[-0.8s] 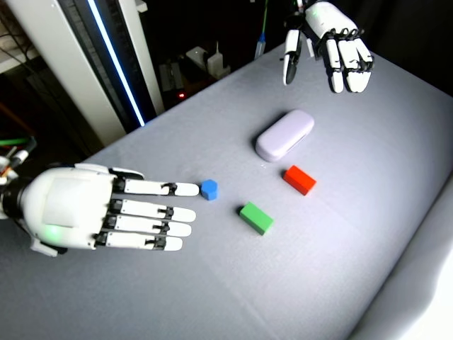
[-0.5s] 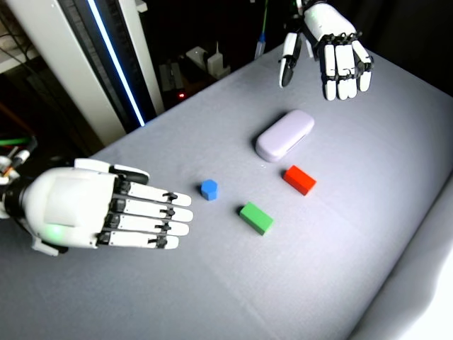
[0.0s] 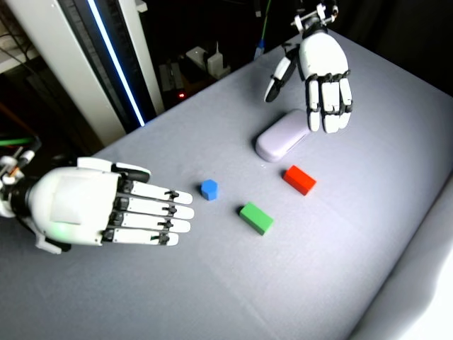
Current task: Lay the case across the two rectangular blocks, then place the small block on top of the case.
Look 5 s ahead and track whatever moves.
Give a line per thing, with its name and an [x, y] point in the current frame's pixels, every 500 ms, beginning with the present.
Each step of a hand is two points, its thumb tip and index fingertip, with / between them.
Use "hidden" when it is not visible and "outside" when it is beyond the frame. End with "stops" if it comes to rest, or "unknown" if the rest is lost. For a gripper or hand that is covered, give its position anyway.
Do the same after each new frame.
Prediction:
lavender glasses case: [285, 135] [285, 135] [284, 145] [283, 155] [282, 164] [277, 186] [281, 188] [280, 192] [281, 195] stops
left robot hand: [149, 175]/[191, 199] [151, 174]/[193, 198] [151, 175]/[194, 197] [152, 176]/[194, 196] [152, 176]/[195, 195] [155, 178]/[197, 195] [157, 176]/[199, 194] [158, 178]/[200, 194] [157, 179]/[199, 194] [156, 180]/[201, 191] [166, 183]/[214, 183]
right robot hand: [268, 101]/[314, 130] [271, 117]/[299, 156] [275, 127]/[304, 165] [279, 137]/[310, 174] [282, 147]/[315, 183] [275, 170]/[303, 205] [277, 171]/[307, 206] [276, 172]/[305, 210] [268, 171]/[306, 215] [271, 141]/[316, 172] [265, 103]/[319, 112]

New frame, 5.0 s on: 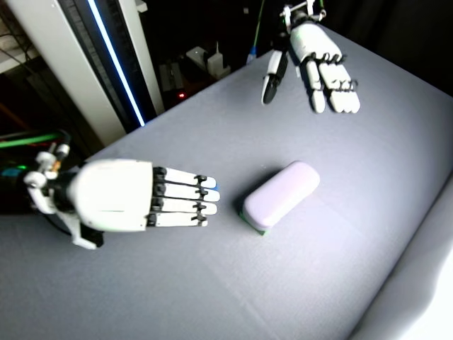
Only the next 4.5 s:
left robot hand: [166, 183]/[214, 183] [186, 187]/[230, 186] [196, 188]/[230, 187] [200, 188]/[221, 187] [205, 183]/[223, 180] [233, 169]/[254, 164] [273, 184]/[295, 181] [276, 186]/[300, 184] [279, 187]/[304, 187] [281, 188]/[306, 188]
right robot hand: [265, 103]/[319, 112] [269, 93]/[327, 92] [270, 90]/[328, 86] [268, 92]/[326, 90] [268, 93]/[325, 93] [267, 93]/[325, 94] [265, 92]/[323, 95] [266, 93]/[322, 97] [266, 94]/[320, 99] [266, 95]/[319, 101]

